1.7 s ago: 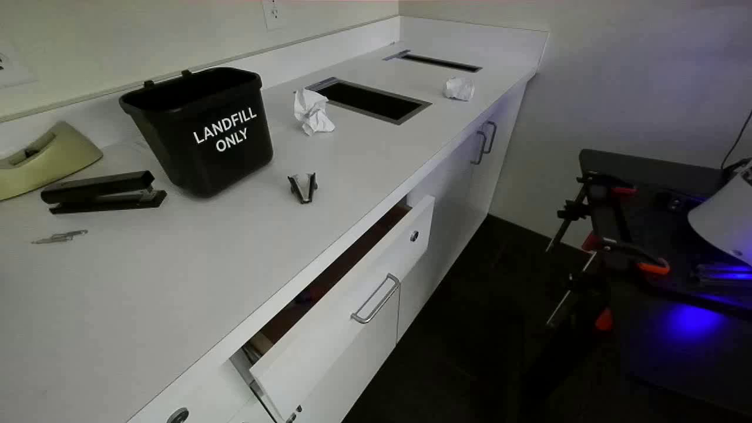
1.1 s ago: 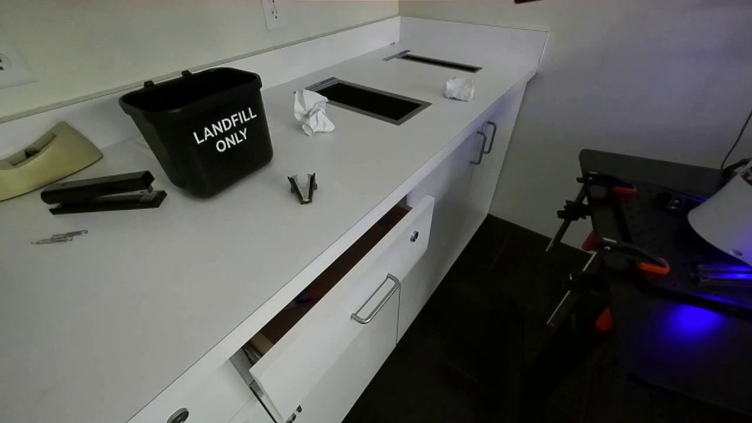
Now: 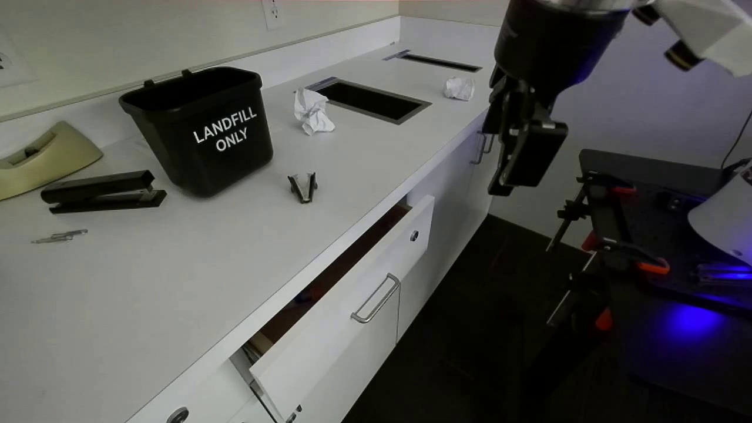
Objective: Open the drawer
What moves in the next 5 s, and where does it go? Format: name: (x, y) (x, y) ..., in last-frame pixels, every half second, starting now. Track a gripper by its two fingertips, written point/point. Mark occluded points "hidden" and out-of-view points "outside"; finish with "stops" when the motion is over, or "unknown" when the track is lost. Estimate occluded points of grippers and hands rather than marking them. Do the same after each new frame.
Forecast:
gripper: (488, 136)/(497, 191) (482, 139)/(493, 204) (494, 222)/(508, 295) (483, 270)/(487, 336) (472, 281)/(475, 344) (476, 282)/(473, 338) (452, 316)/(449, 363) (425, 301)/(419, 338) (409, 302)/(405, 332) (405, 303)/(402, 332) (383, 292)/(382, 320)

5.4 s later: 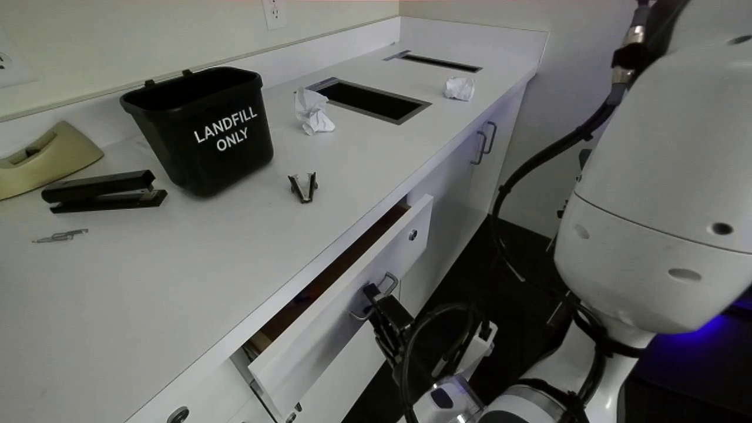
white wooden drawer: (336, 297) (333, 295) (337, 296) (359, 307) (382, 317) (399, 323) stops
gripper: (370, 290)/(370, 310) (366, 295)/(366, 300) (369, 298)/(369, 301) (410, 324)/(409, 327) (460, 355)/(459, 357) (507, 384)/(506, 387) (523, 363)/(509, 383) (523, 343)/(509, 396) (540, 307)/(532, 369) (594, 218)/(573, 287) (723, 156)/(684, 233)

